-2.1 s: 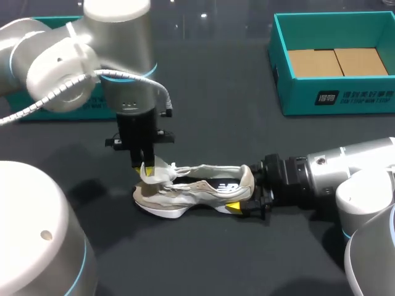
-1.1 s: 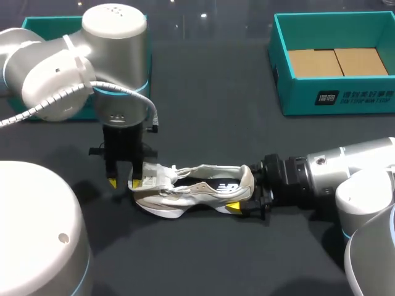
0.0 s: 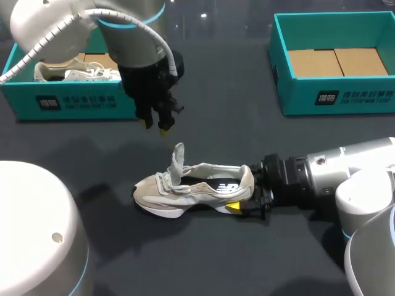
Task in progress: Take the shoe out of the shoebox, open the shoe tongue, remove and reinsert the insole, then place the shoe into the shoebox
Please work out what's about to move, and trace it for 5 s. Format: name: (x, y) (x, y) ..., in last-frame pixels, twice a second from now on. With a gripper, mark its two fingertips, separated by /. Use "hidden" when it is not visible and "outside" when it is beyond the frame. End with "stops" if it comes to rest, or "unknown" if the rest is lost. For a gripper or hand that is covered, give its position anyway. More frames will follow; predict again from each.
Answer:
robot's left gripper: (152, 128)/(165, 134) (176, 116)/(183, 124) (205, 123)/(205, 123) (213, 144)/(213, 144) (213, 163)/(213, 163) (223, 174)/(223, 174) (221, 179)/(221, 179) (215, 189)/(215, 189) (203, 194)/(203, 194) (204, 192)/(203, 201) (206, 190)/(205, 201)

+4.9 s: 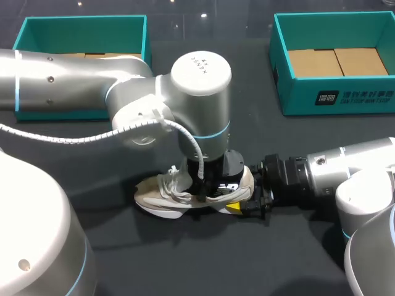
black and blue insole: (197, 189) (197, 187) (198, 185) (201, 182) (204, 178) (209, 176) (210, 176) (211, 175) (212, 173) stops
robot's left gripper: (206, 192)/(205, 203) (205, 188)/(205, 190) (201, 186)/(201, 187) (198, 182)/(198, 183) (206, 176)/(206, 177) (217, 169)/(217, 179) (220, 168)/(221, 184) (224, 174)/(226, 187) (230, 171)/(231, 173) (229, 168)/(233, 179) (232, 169)/(234, 176)

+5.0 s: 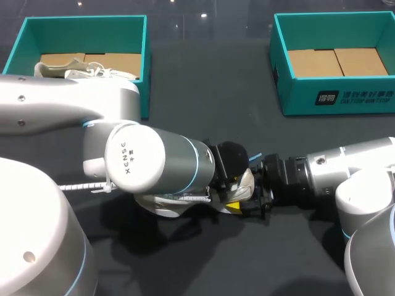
black and blue insole: (214, 172) (223, 169) (232, 159) (236, 149) (233, 142) (227, 127) (218, 117) (209, 110) (206, 104) (193, 111) (190, 109)
robot's left gripper: (232, 169)/(234, 176) (238, 170)/(238, 172) (255, 159)/(256, 161) (261, 140)/(261, 141) (258, 138)/(259, 139) (256, 115)/(256, 117) (238, 113)/(238, 114) (228, 96)/(229, 96) (221, 88)/(221, 88) (207, 95)/(207, 96) (200, 90)/(200, 91)

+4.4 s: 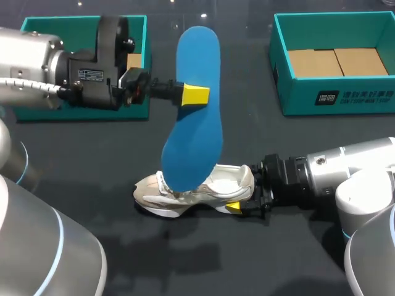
black and blue insole: (194, 112) (190, 110) (187, 108) (191, 112) (197, 121) (194, 123) stops
robot's left gripper: (208, 95)/(208, 95) (200, 90)/(200, 91) (200, 90)/(200, 90) (205, 93)/(205, 94) (207, 103)/(207, 104) (203, 108)/(204, 109) stops
robot's right gripper: (227, 206)/(226, 181) (227, 206)/(226, 181) (227, 206)/(226, 181) (227, 206)/(226, 181) (227, 206)/(226, 181) (227, 207)/(226, 181) (234, 209)/(235, 181) (252, 202)/(251, 175) (262, 191)/(262, 166) (257, 188)/(259, 162) (248, 189)/(251, 160)

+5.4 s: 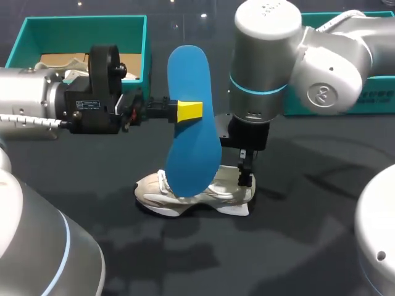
beige and white sneaker: (195, 190) (195, 190) (195, 190) (195, 190) (195, 190) (195, 189) (194, 185) (197, 180) (202, 176) (211, 175) (211, 174)
robot's right gripper: (244, 188)/(247, 160) (230, 180)/(233, 152) (222, 180)/(225, 152) (217, 185)/(220, 157) (218, 184)/(220, 166) (218, 176)/(218, 175) (218, 175)/(218, 174) (223, 174)/(224, 173) (221, 174)/(222, 174) (223, 177)/(225, 177) (225, 181)/(226, 180)

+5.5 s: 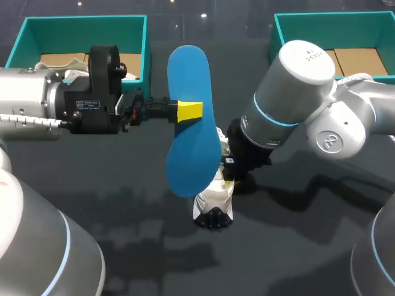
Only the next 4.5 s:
black and blue insole: (193, 123) (191, 114) (188, 104) (186, 95) (184, 93) (182, 90) (184, 93) (189, 99) (197, 103) (208, 103)
robot's left gripper: (202, 108)/(202, 109) (202, 108)/(202, 109) (202, 108)/(202, 109) (196, 89)/(196, 91) (190, 87)/(190, 89) (188, 91)/(188, 94) (193, 109)/(193, 111) (197, 113)/(197, 114) (207, 117)/(207, 118) (220, 118)/(220, 119)
robot's right gripper: (225, 184)/(227, 184) (213, 175)/(234, 177) (221, 163)/(249, 168) (231, 143)/(251, 156) (240, 135)/(256, 152) (246, 122)/(258, 141) (249, 96)/(257, 119) (250, 90)/(258, 113) (242, 83)/(250, 105) (227, 83)/(234, 106)

